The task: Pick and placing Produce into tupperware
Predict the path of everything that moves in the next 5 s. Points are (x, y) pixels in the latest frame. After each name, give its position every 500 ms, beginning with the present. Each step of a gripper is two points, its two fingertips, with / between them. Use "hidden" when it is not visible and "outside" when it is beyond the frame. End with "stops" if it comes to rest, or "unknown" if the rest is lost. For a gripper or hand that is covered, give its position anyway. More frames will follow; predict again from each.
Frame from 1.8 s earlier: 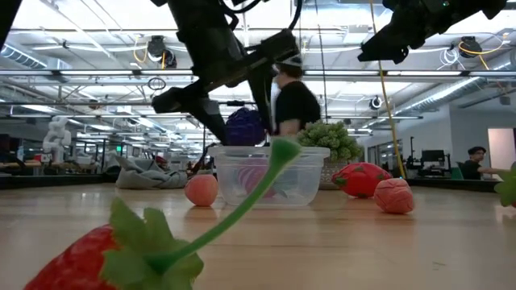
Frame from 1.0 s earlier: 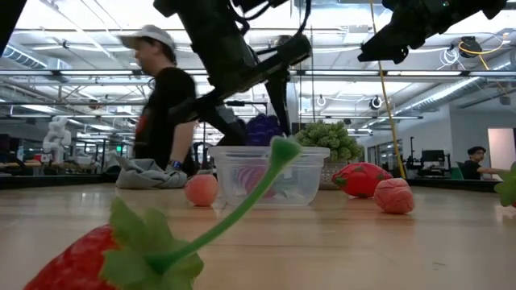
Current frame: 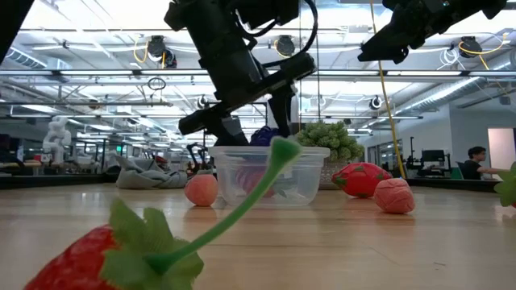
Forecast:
purple grape bunch: (268, 145) (276, 142) (280, 141) (280, 141) (278, 142) (277, 142) (277, 142) (277, 142) (282, 178) stops
pink leafy toy produce: (256, 179) (256, 179) (256, 179) (256, 179) (256, 179) (256, 179) (256, 179) (256, 179) (248, 180) (245, 181) (244, 182)
robot's left gripper: (260, 167)/(293, 152) (273, 162)/(305, 146) (275, 161)/(307, 145) (276, 161)/(307, 145) (274, 161)/(306, 145) (272, 162)/(304, 146) (272, 162)/(304, 146) (272, 162)/(304, 146) (276, 160)/(313, 141) (270, 89)/(301, 60) (212, 36)/outside

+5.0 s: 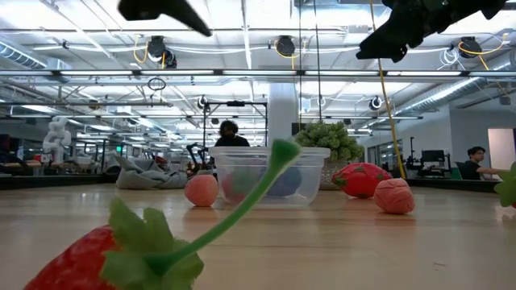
robot's left gripper: (212, 36)/outside (160, 55)/(180, 27) (158, 86)/(162, 58) (148, 94)/(147, 69) (152, 95)/(159, 69) (154, 98)/(161, 64) (157, 96)/(166, 64) (150, 99)/(158, 62) (152, 95)/(159, 68) (150, 85)/(150, 81) (156, 119)/(162, 108)

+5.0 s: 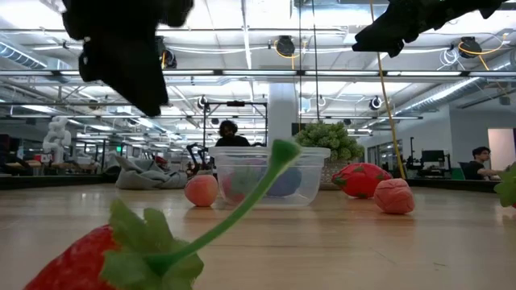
small peach: (202, 190) (202, 190) (202, 190) (202, 190) (202, 190) (202, 190) (202, 190) (202, 190) (202, 190) (202, 190) (190, 190)
robot's left gripper: (156, 119)/(162, 108) (156, 164)/(161, 158) (177, 164)/(180, 160) (174, 198)/(179, 202) (175, 194)/(180, 200) (187, 192)/(195, 196) (197, 190)/(206, 192) (195, 201)/(204, 206) (196, 203)/(204, 209) (197, 205)/(202, 208) (184, 202)/(189, 205)

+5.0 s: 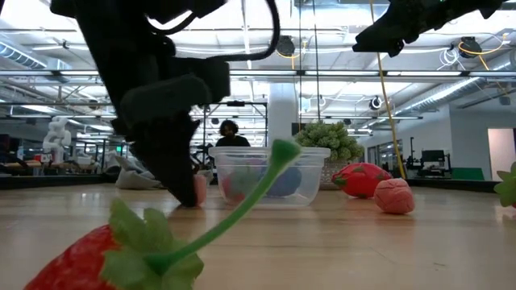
small peach: (190, 190) (169, 118) (237, 85) (244, 108) (251, 130) (256, 149) (257, 161) (258, 170) stops
robot's left gripper: (184, 202)/(189, 205) (168, 133)/(173, 128) (238, 98)/(243, 92) (252, 136)/(257, 131) (252, 149)/(256, 145) (251, 160)/(256, 157) (252, 159)/(259, 154) (253, 131)/(261, 123) (204, 74)/(207, 66) (143, 57)/(145, 56) (96, 74)/(101, 71)
robot's right gripper: (355, 39)/(353, 48) (355, 38)/(353, 47) (355, 39)/(353, 48) (355, 39)/(353, 48) (355, 39)/(352, 47) (355, 39)/(353, 48) (355, 39)/(353, 48) (355, 39)/(353, 48) (356, 40)/(353, 49) (366, 17)/(356, 29) outside

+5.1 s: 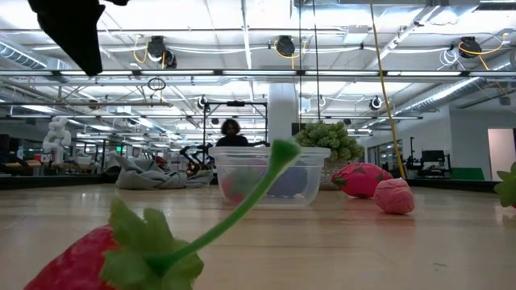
robot's right gripper: outside (384, 37)/(374, 48) (372, 51)/(360, 61) (369, 71)/(355, 79) (372, 108)/(352, 115) (371, 115)/(348, 123) (362, 112)/(344, 122) (359, 114)/(350, 126) (364, 115)/(353, 127) stops

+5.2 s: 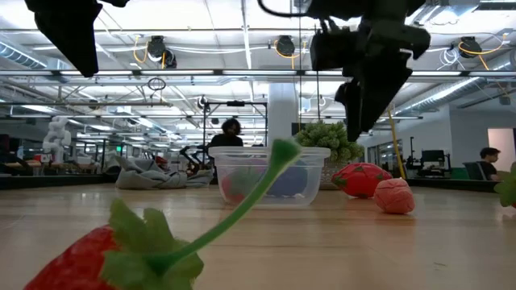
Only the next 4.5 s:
robot's right gripper: (363, 130)/(352, 140) (370, 156)/(356, 161) (373, 150)/(359, 155) (376, 162)/(364, 166) (375, 165)/(361, 169) (373, 164)/(360, 169) (373, 174)/(359, 177) stops

